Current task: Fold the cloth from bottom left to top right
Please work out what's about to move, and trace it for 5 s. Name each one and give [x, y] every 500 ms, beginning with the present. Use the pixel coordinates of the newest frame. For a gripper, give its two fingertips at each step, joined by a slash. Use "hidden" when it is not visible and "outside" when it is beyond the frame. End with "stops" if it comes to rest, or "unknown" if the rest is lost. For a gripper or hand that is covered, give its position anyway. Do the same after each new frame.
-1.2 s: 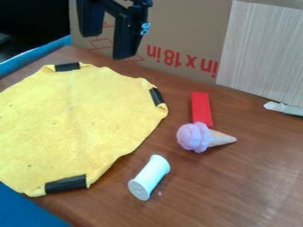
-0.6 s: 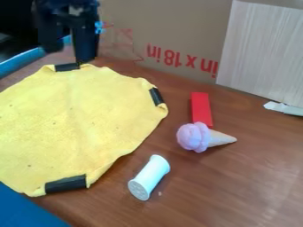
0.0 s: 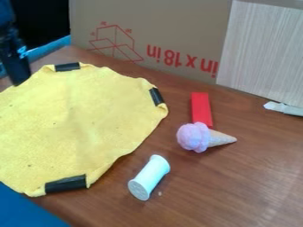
yellow cloth with black tape: [65, 124] [65, 124] [65, 124] [65, 124] [65, 124] [63, 124] [62, 124] [71, 123] [81, 123] [96, 121] [108, 119]
black robot gripper: [0, 81]/[20, 83] outside outside outside outside outside outside [5, 94]/[15, 93] [54, 90]/[64, 89] [99, 84]/[107, 83] [134, 82]/[143, 80]

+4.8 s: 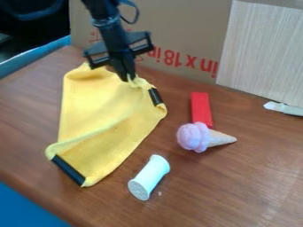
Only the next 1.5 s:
yellow cloth with black tape: [105, 119] [111, 119] stops
black robot gripper: [125, 81]/[133, 79] [141, 84]/[155, 81] [138, 82]/[172, 76] [109, 45]/[144, 46]

